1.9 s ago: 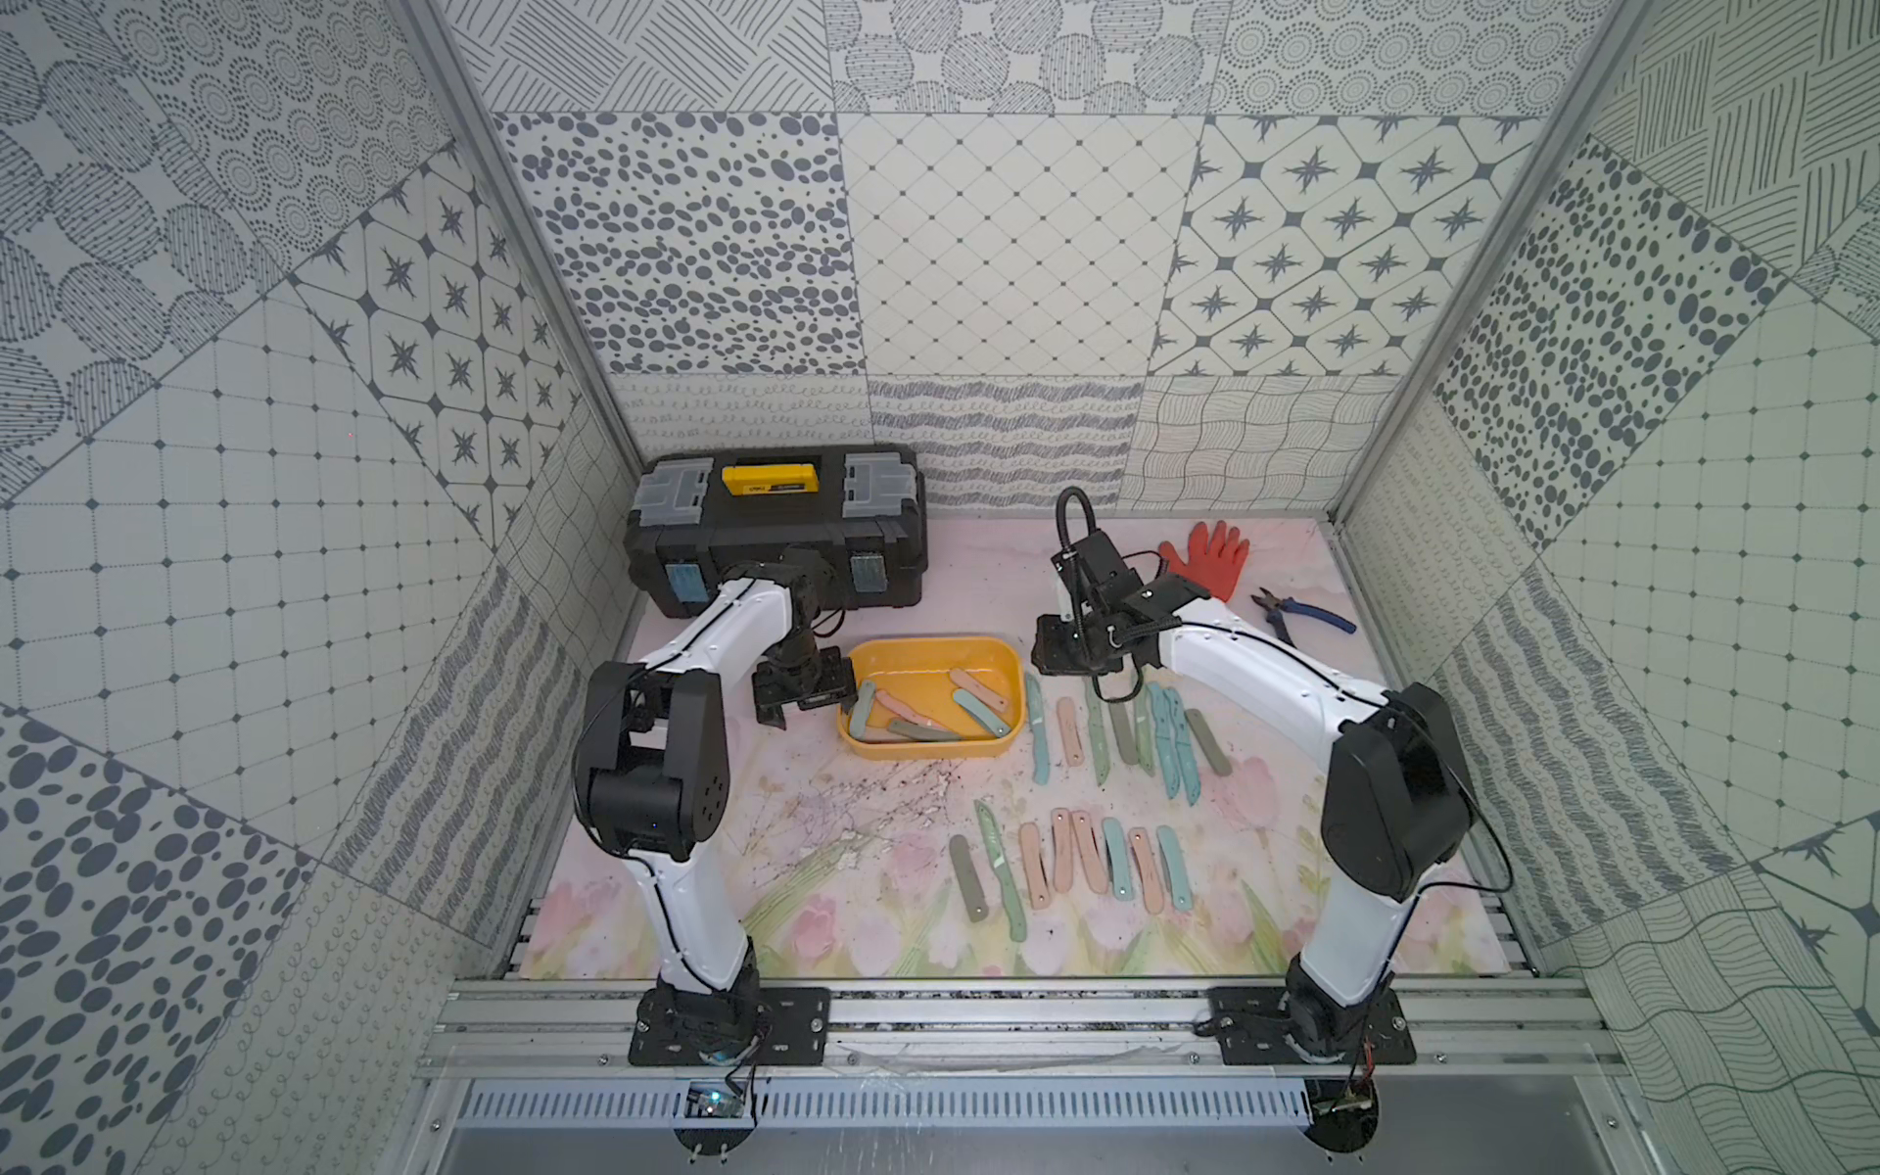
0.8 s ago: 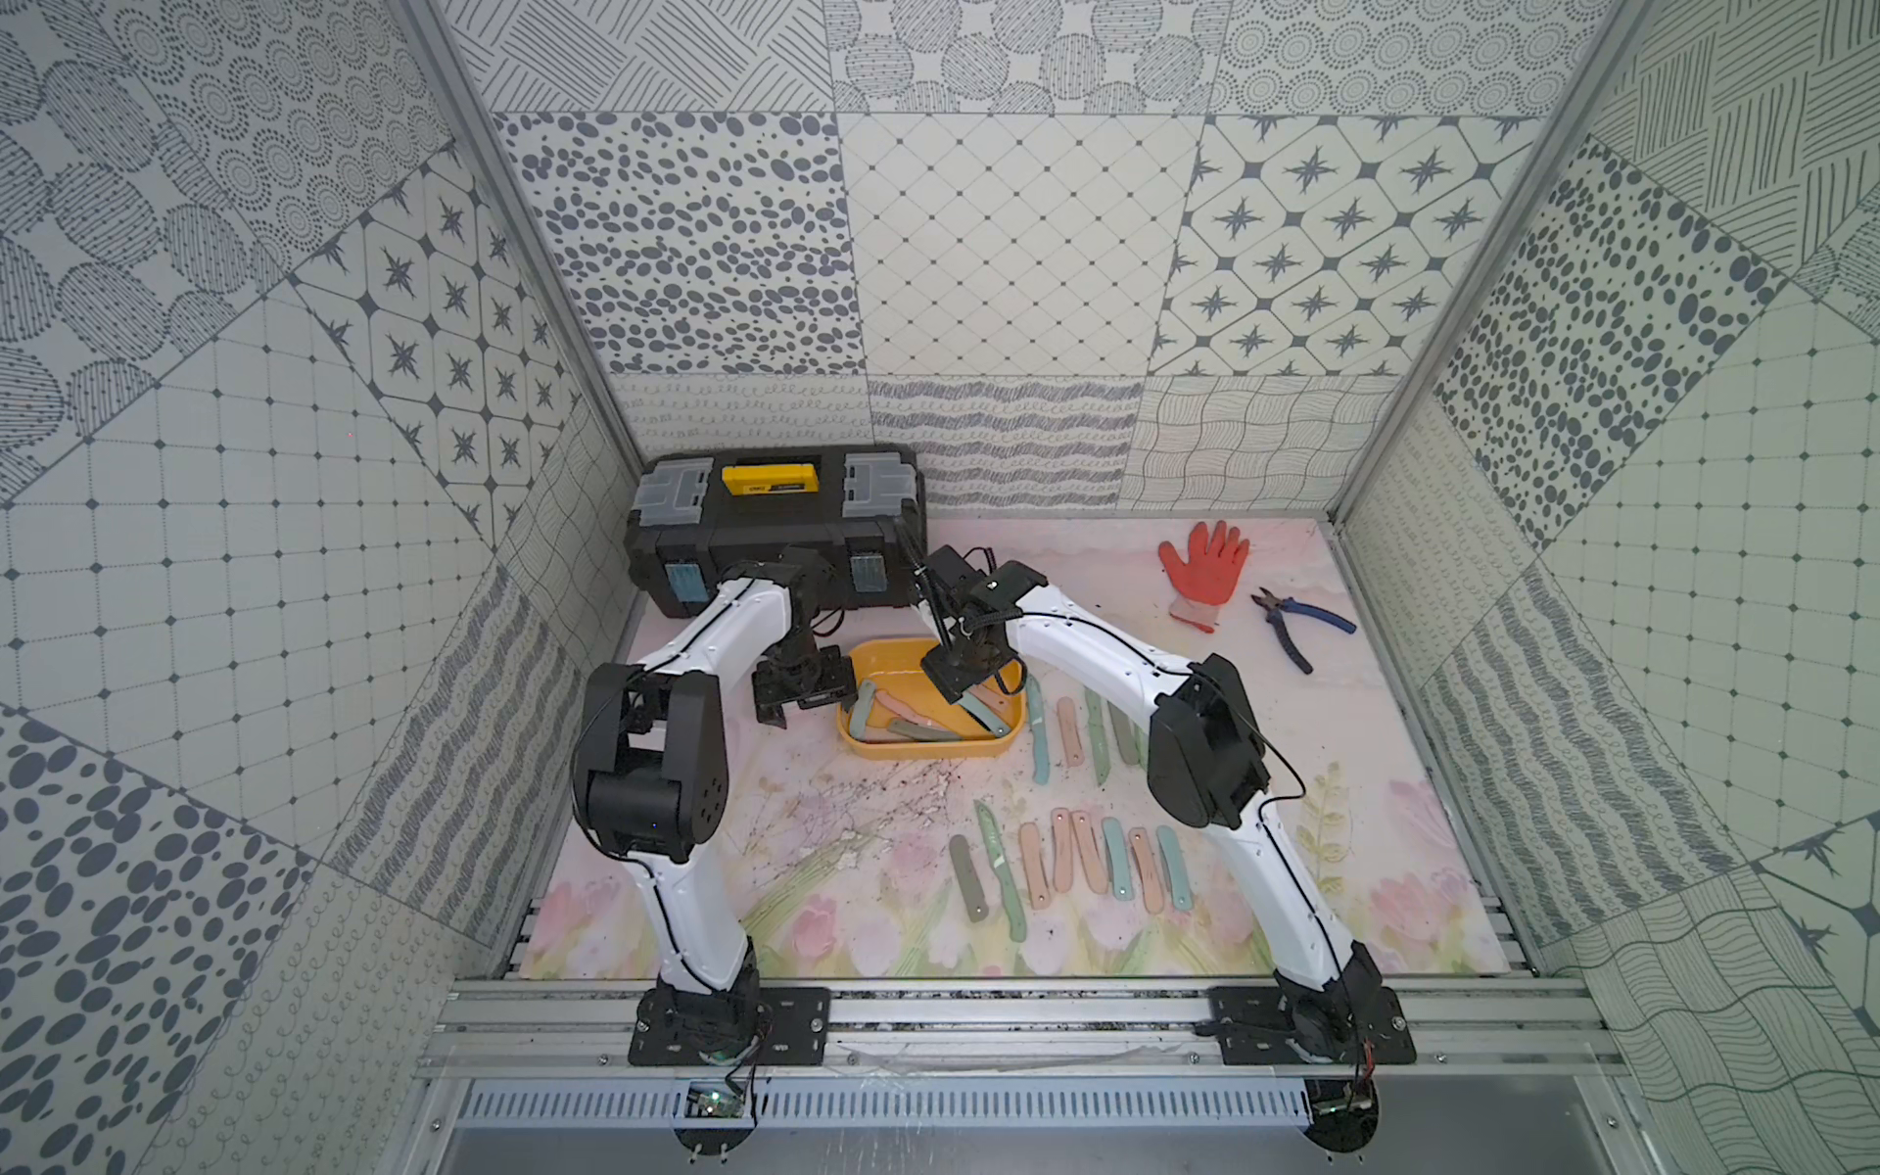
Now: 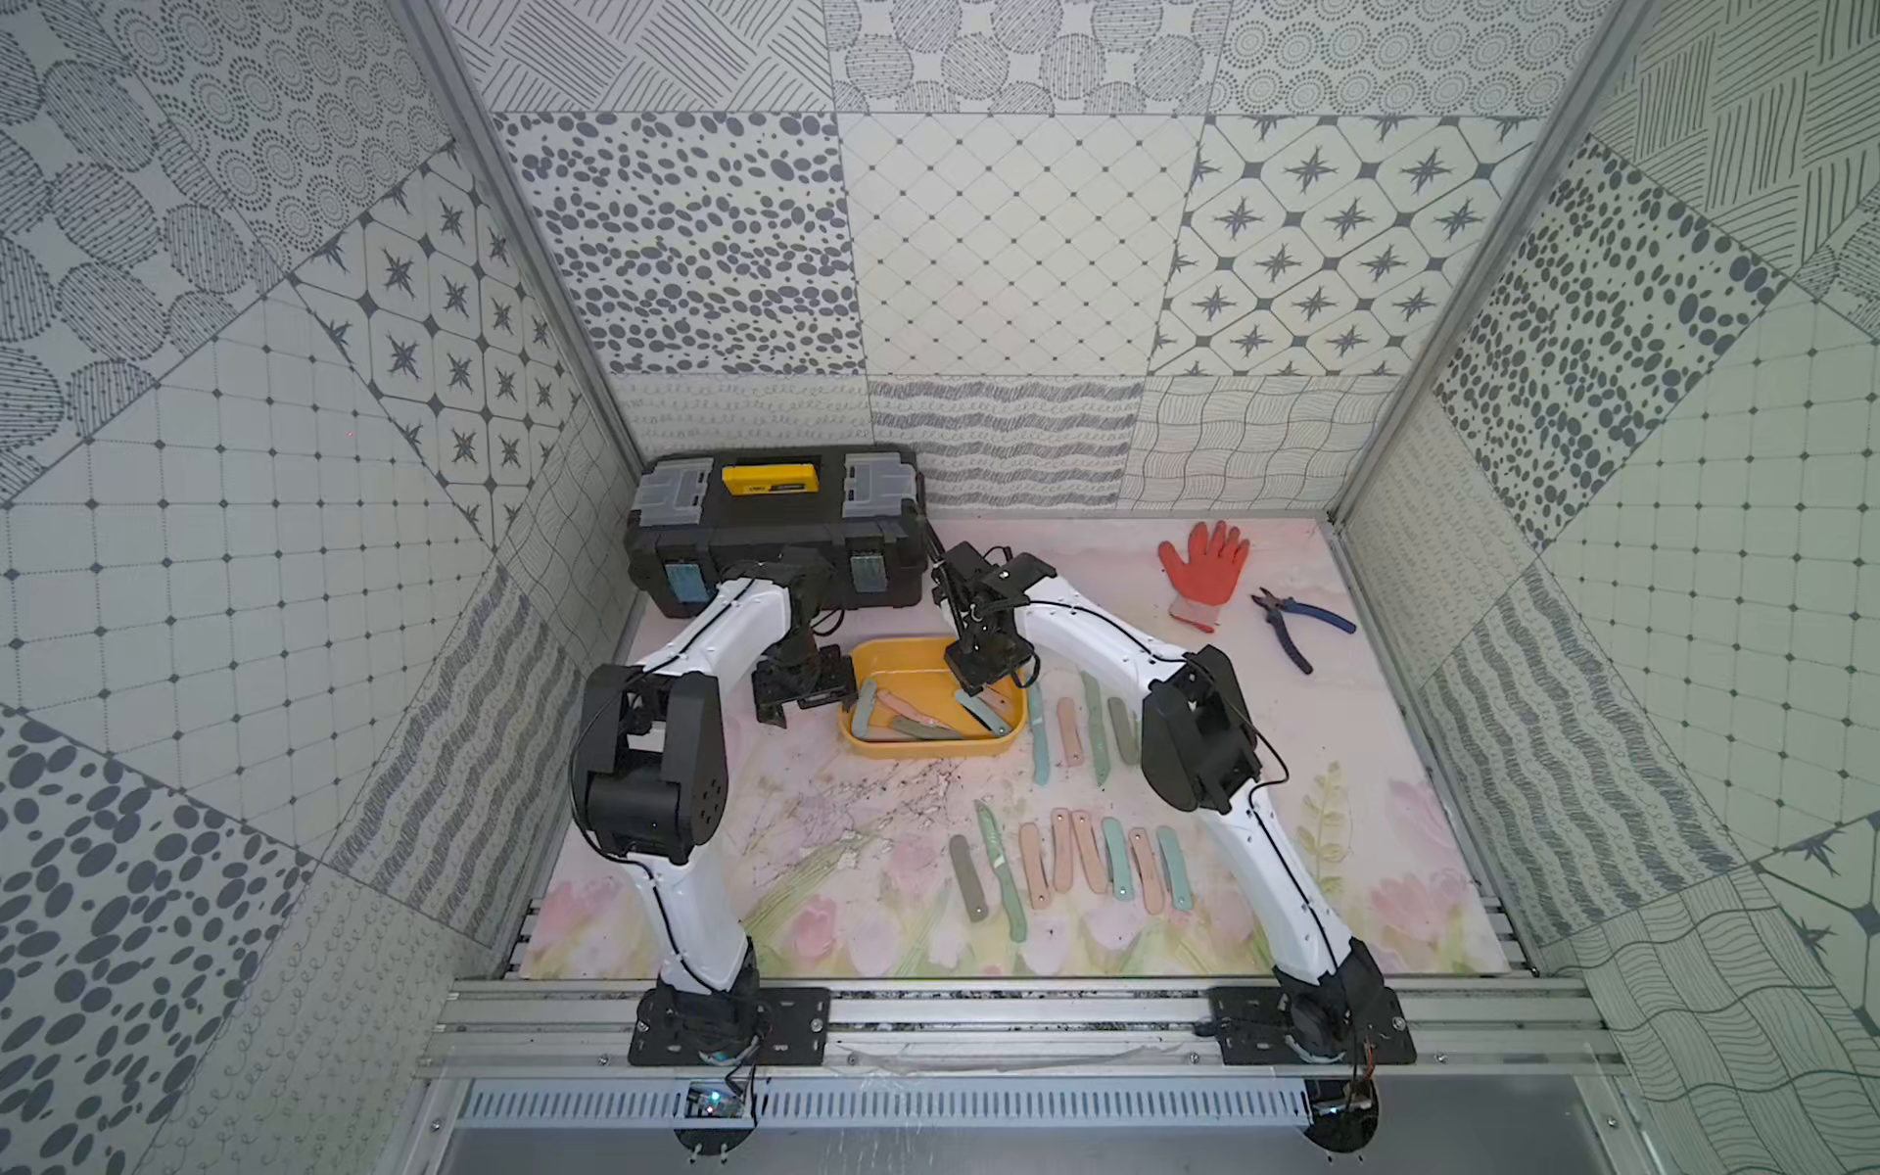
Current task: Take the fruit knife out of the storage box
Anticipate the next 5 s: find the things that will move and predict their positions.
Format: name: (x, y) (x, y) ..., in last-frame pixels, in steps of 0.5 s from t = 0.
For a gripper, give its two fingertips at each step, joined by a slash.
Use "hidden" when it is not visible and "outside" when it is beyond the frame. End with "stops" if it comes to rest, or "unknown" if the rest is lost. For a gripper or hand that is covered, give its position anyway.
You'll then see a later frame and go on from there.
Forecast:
folded pink fruit knife: (978, 690) (978, 690) (976, 693) (972, 696) (972, 696) (972, 695) (972, 688) (973, 683) (988, 682) (1059, 704) (1157, 802)
right gripper: (963, 693)/(984, 681) (961, 699)/(981, 687) (949, 703)/(972, 690) (942, 707)/(966, 692) (953, 709)/(969, 696) (957, 700)/(969, 691) (956, 690)/(967, 681) (956, 682)/(968, 673) (971, 680)/(983, 672) (1044, 703)/(1059, 698) (1145, 795)/(1160, 793)

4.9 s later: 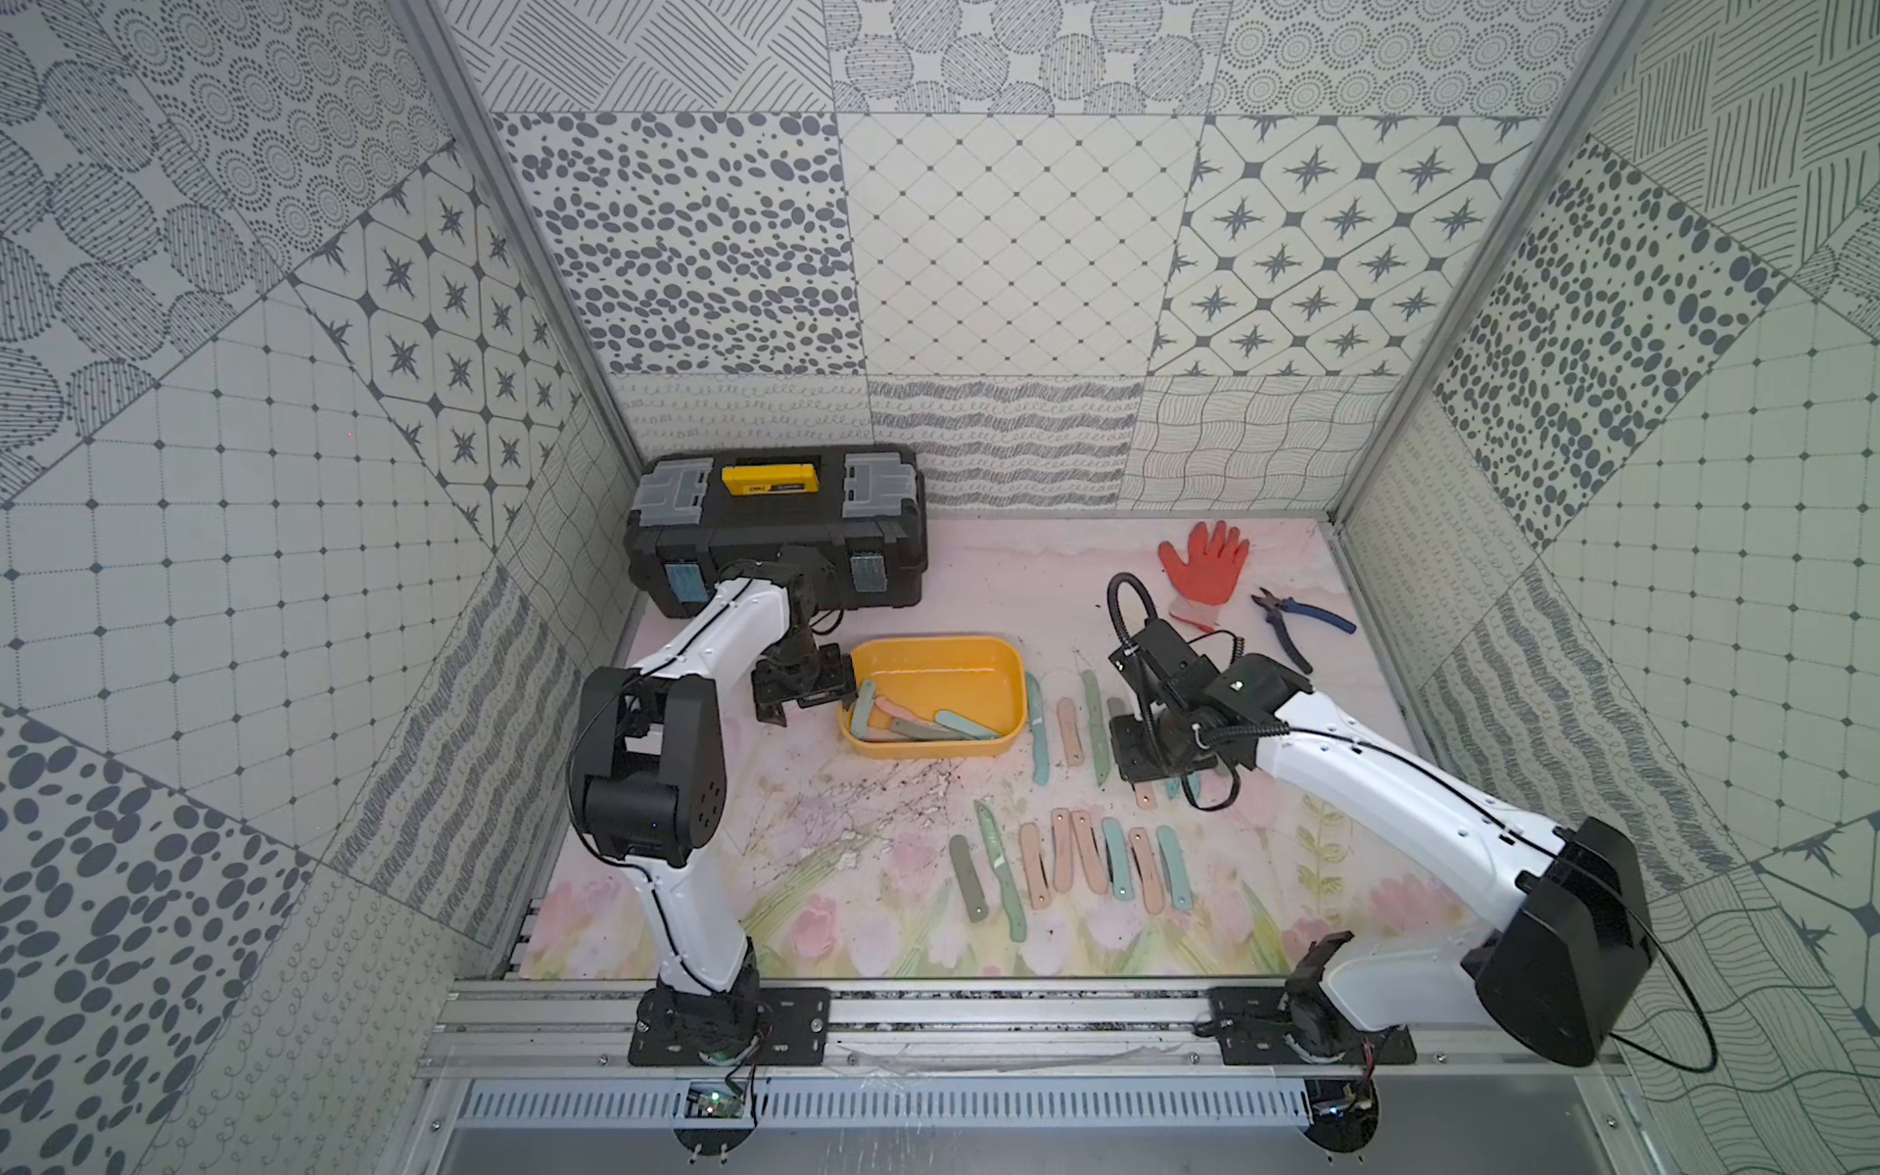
folded pink fruit knife: (1146, 784) (1202, 872) stops
right gripper: (1134, 778)/(1148, 775) (1190, 864)/(1207, 861) (1194, 878)/(1213, 875) (1186, 858)/(1208, 857) (1136, 788)/(1160, 786) (1025, 687)/(1049, 681) (916, 702)/(940, 690) (908, 731)/(931, 717) (920, 730)/(942, 715) (932, 729)/(953, 714) (938, 726)/(958, 712)

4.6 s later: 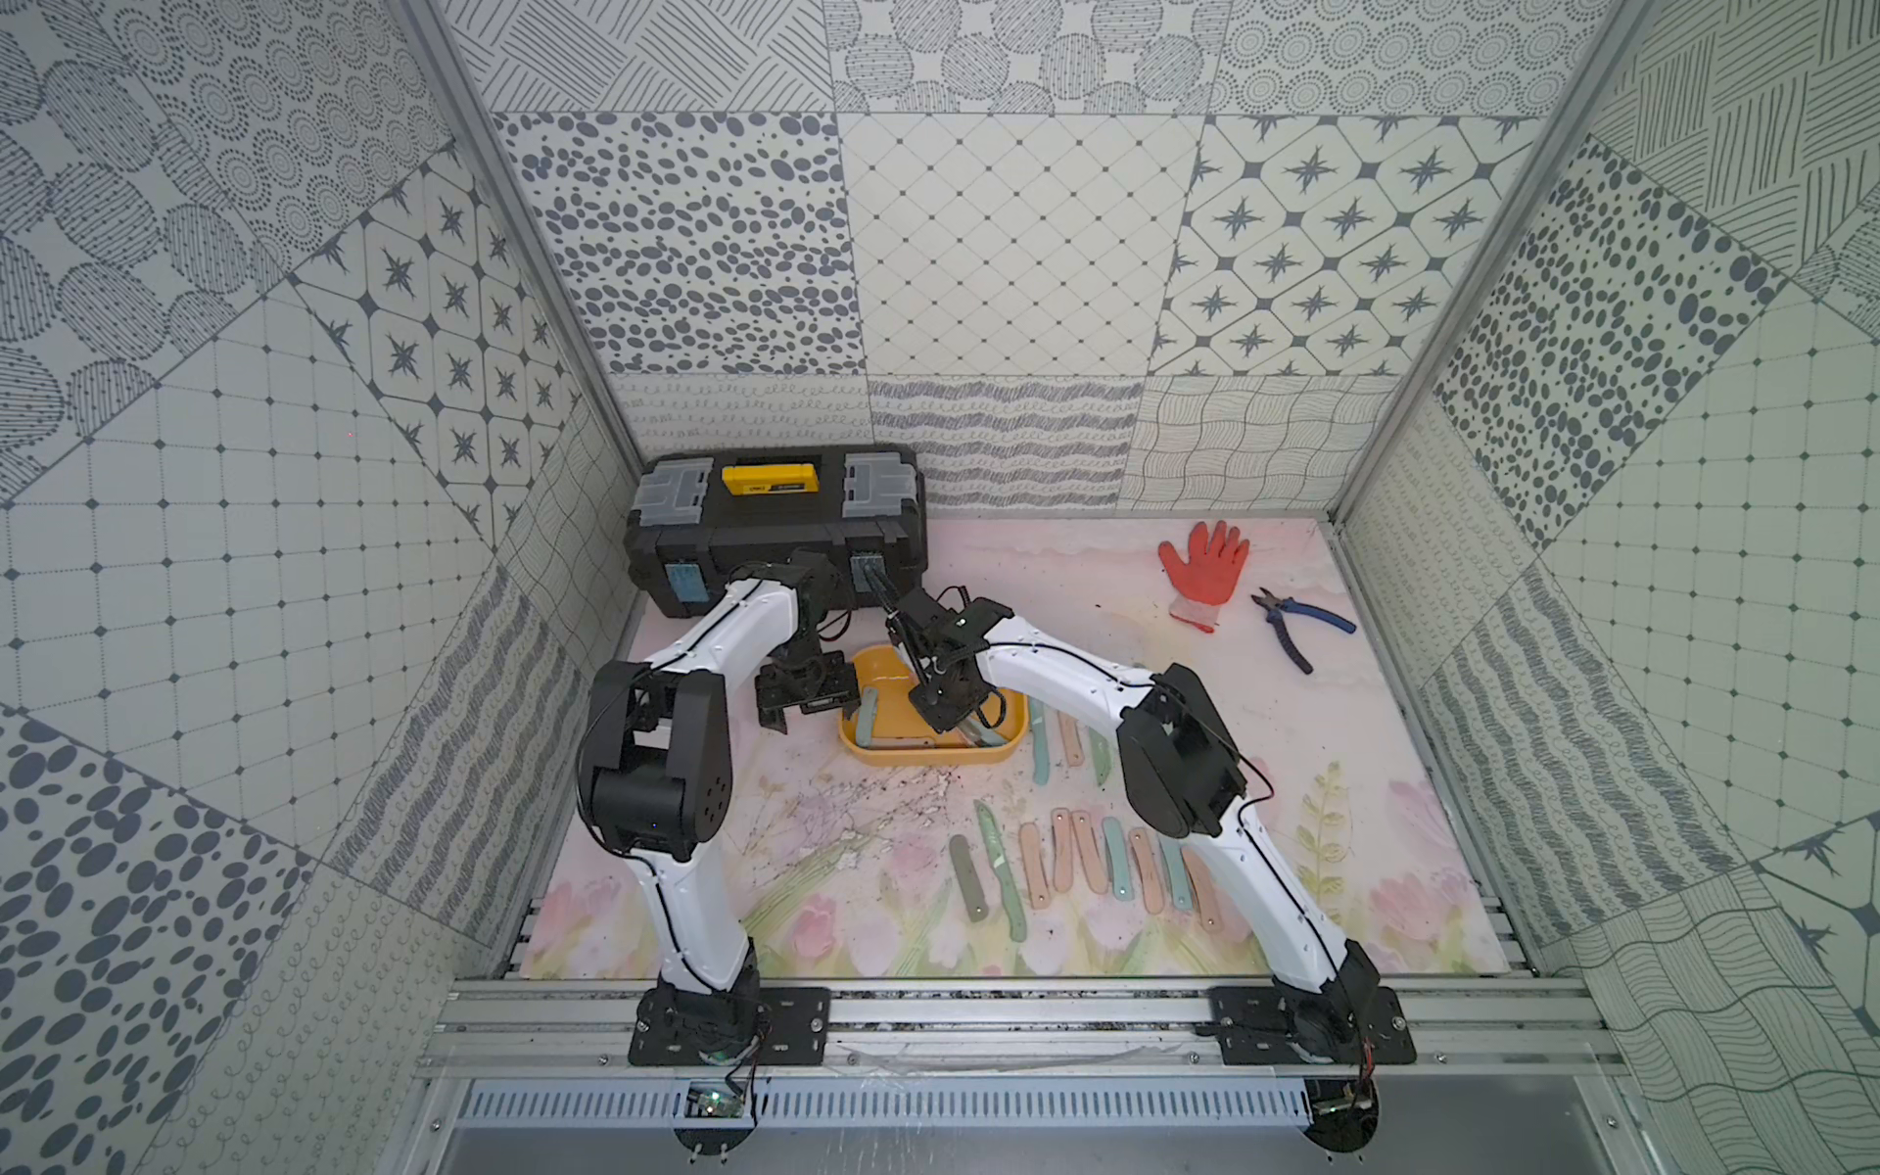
folded olive green fruit knife: (952, 726) (956, 723) (960, 721) (963, 720) (963, 720) (962, 709) (962, 691) (1002, 686) (1075, 705) (1113, 726) (1095, 734)
right gripper: (934, 728)/(955, 714) (939, 725)/(959, 712) (945, 722)/(963, 710) (949, 720)/(967, 708) (949, 718)/(965, 708) (947, 708)/(962, 699) (948, 693)/(962, 684) (989, 687)/(1004, 680) (1077, 699)/(1091, 696) (1131, 712)/(1146, 712) (1112, 718)/(1127, 718)

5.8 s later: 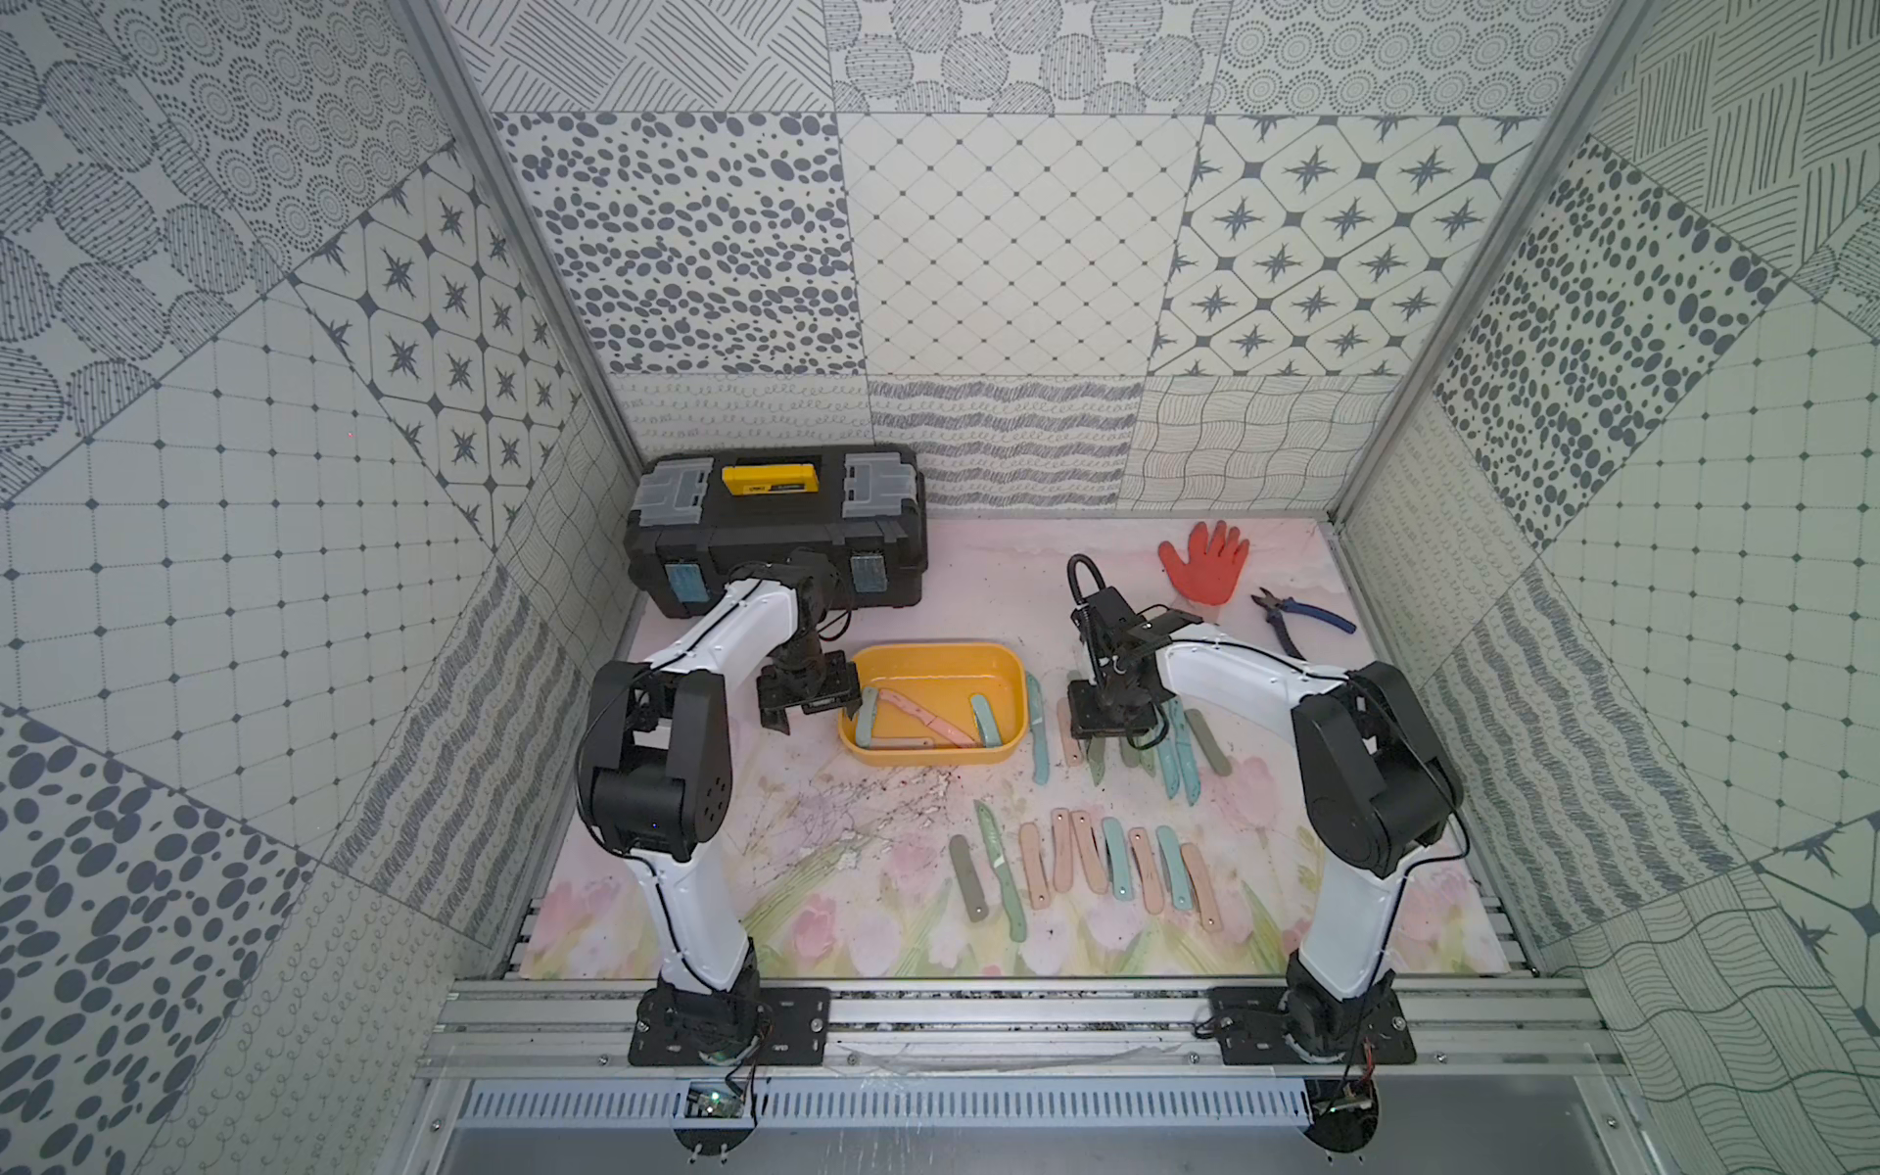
right gripper: (1084, 737)/(1101, 737) (1084, 737)/(1110, 734) (1043, 717)/(1066, 714) (977, 711)/(1000, 702) (938, 706)/(962, 693) (896, 721)/(920, 706) (898, 730)/(920, 710) (905, 726)/(923, 709) (914, 720)/(925, 708) (926, 716)/(938, 705) (928, 701)/(940, 693)

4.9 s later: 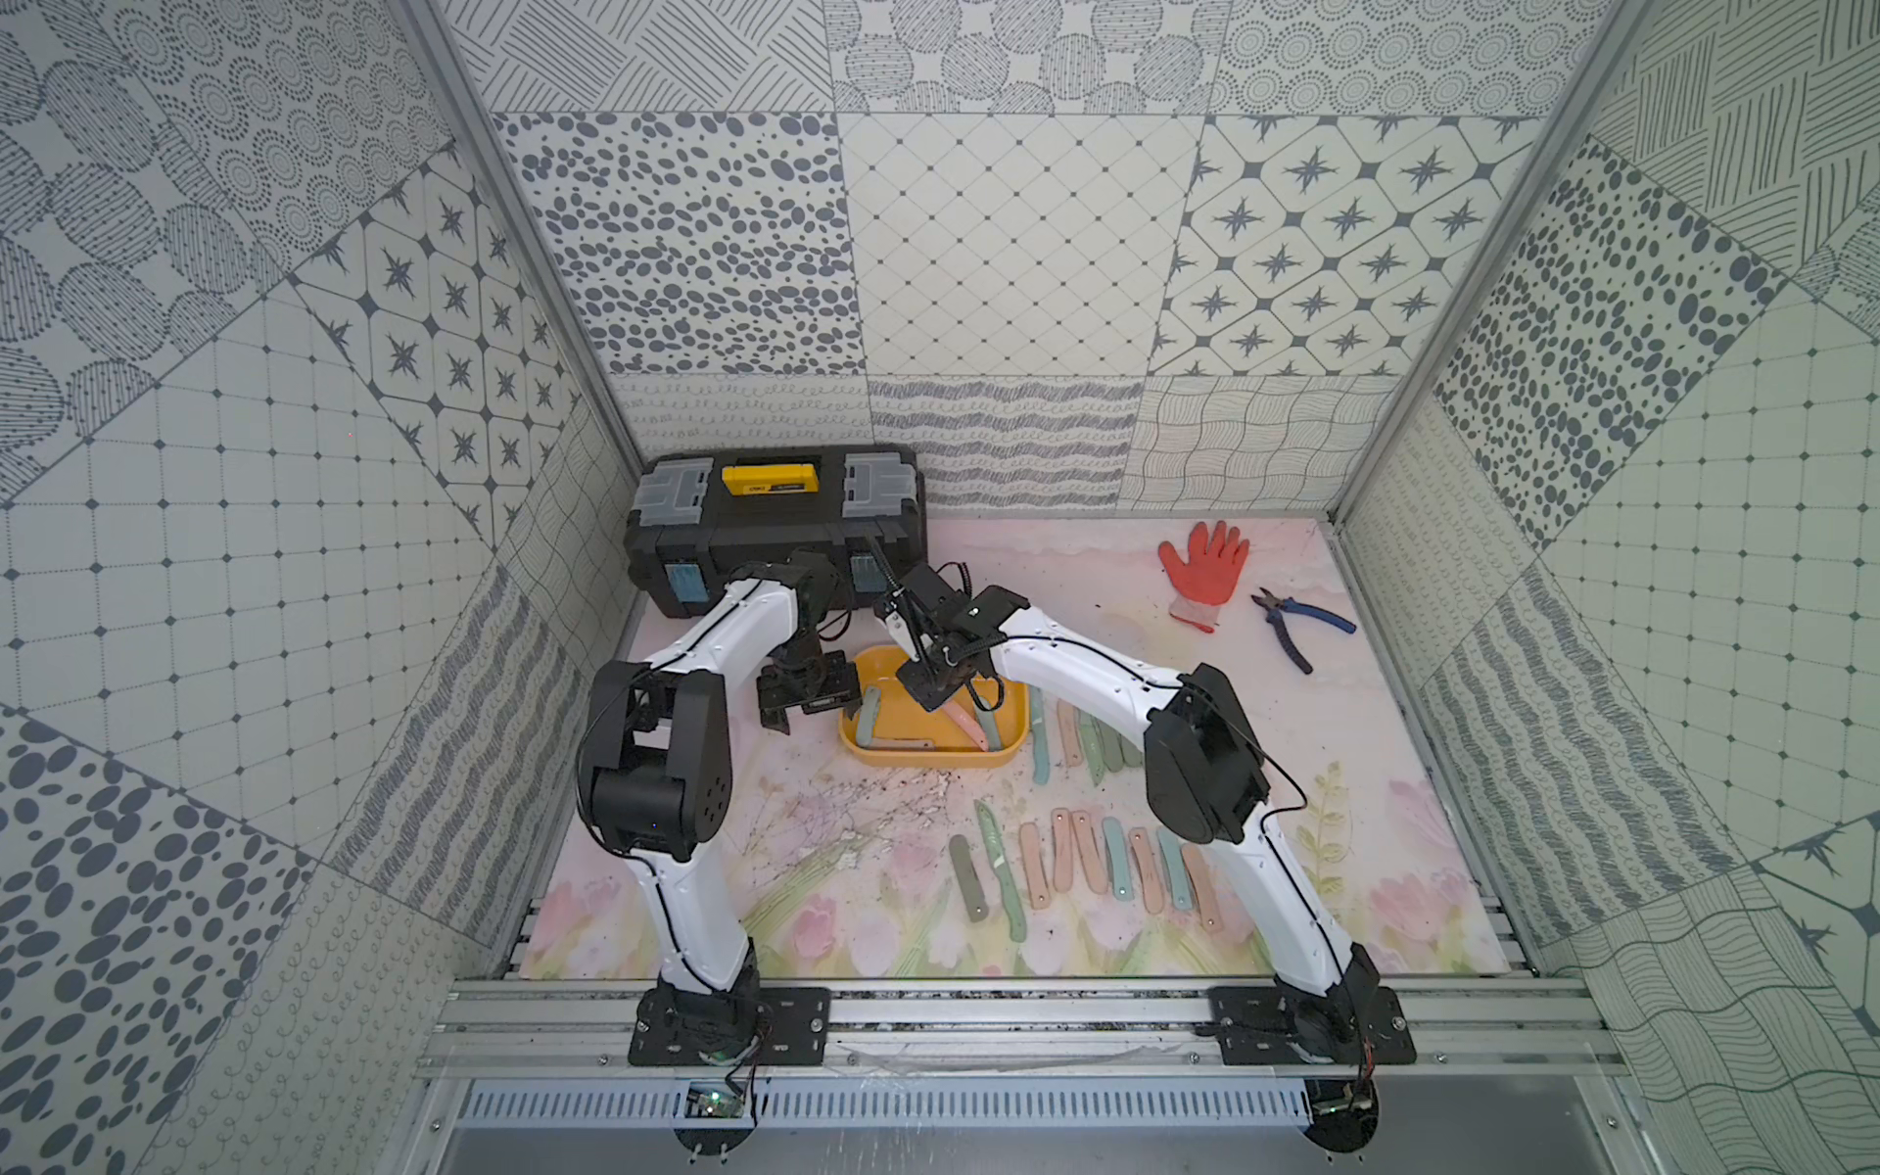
long pink fruit knife: (949, 708) (952, 705) (984, 667) (1126, 708) (1199, 734) (1235, 748) (1237, 749) (1237, 749) (1237, 749) (1237, 749) hidden
right gripper: (928, 702)/(940, 693) (928, 699)/(940, 690) (963, 658)/(975, 649) (1110, 697)/(1125, 691) (1185, 719)/(1199, 715) (1221, 728)/(1235, 725) (1223, 728)/(1237, 726) (1220, 726)/(1244, 723) (1202, 658)/(1237, 661) (1049, 667)/(1084, 667) (940, 699)/(972, 690)

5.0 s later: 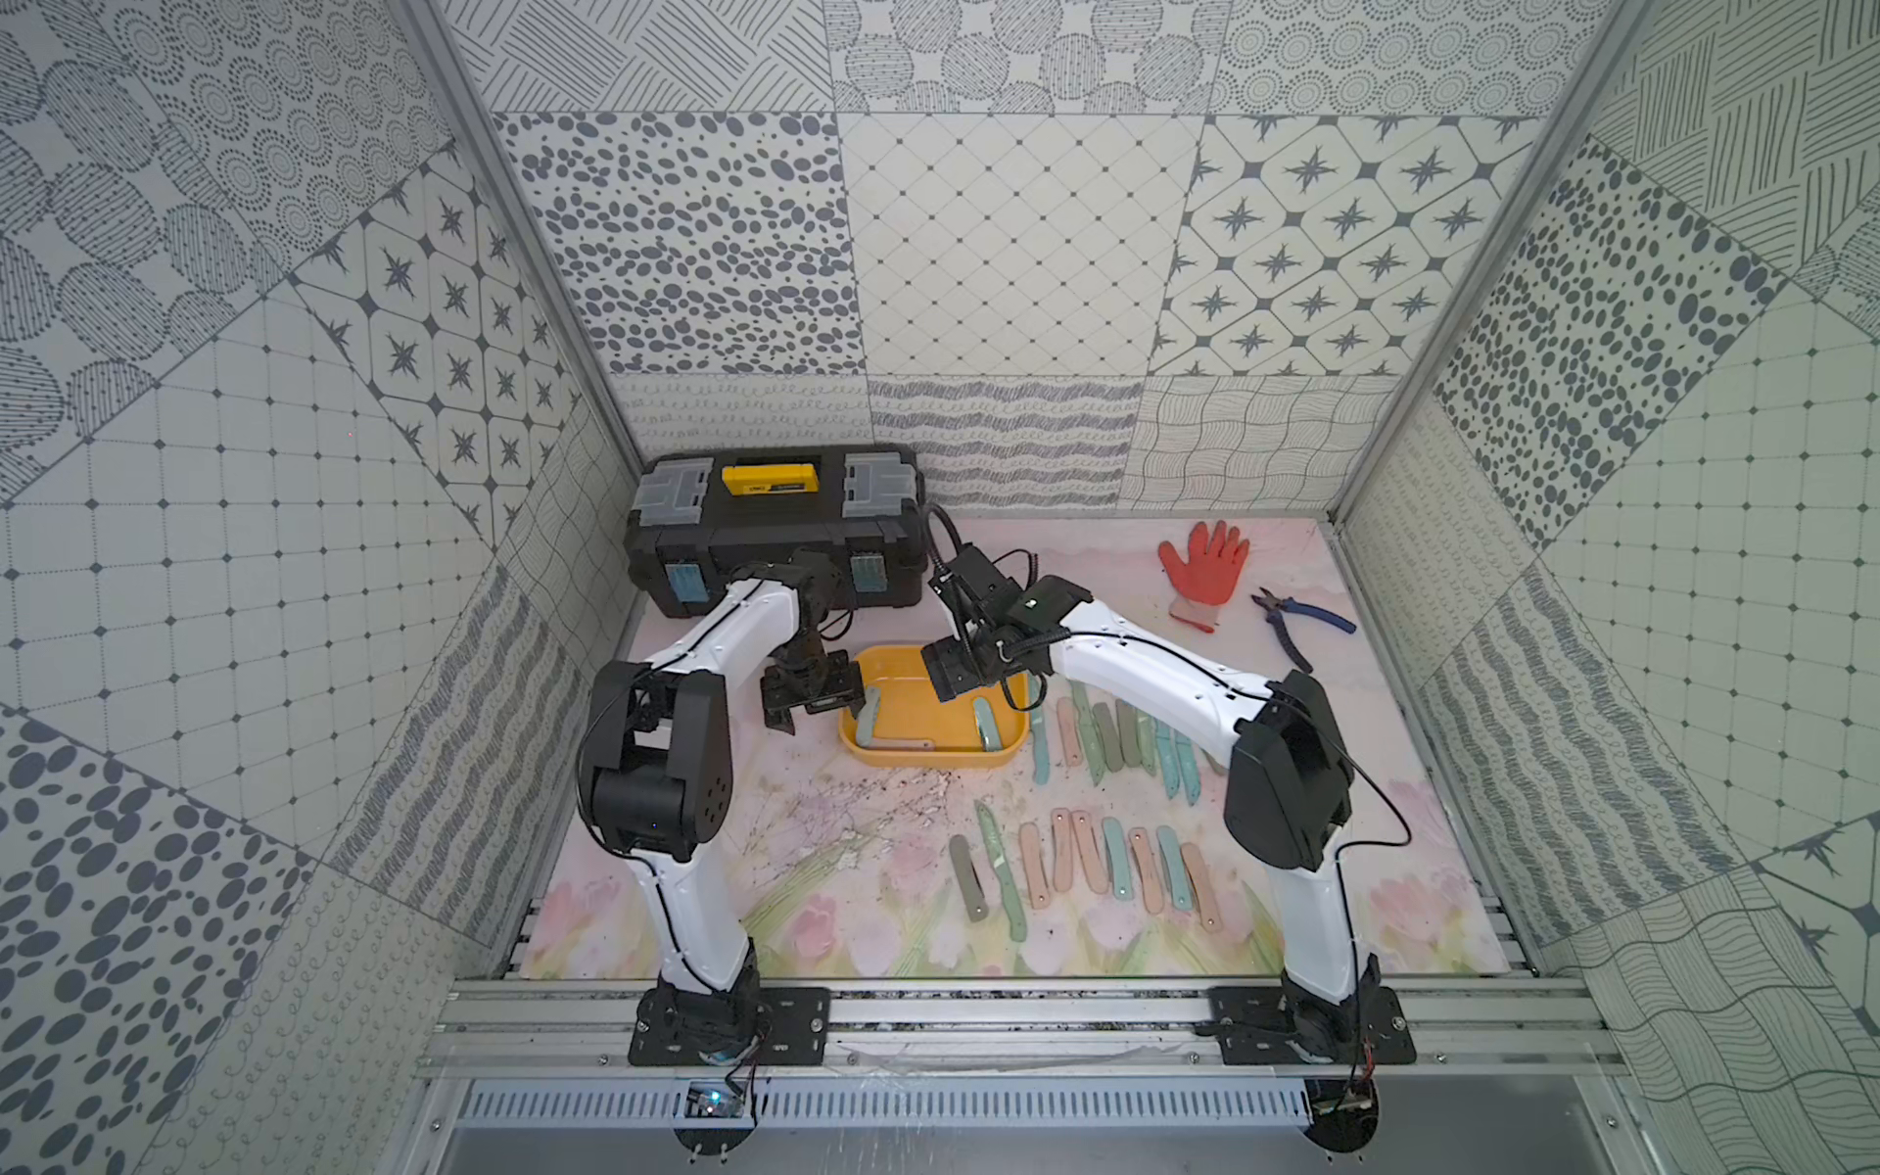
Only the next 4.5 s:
folded teal fruit knife: (987, 723) (987, 723) (987, 723) (987, 723) (978, 723) (978, 723) (980, 723) (984, 723) (975, 702) (963, 684)

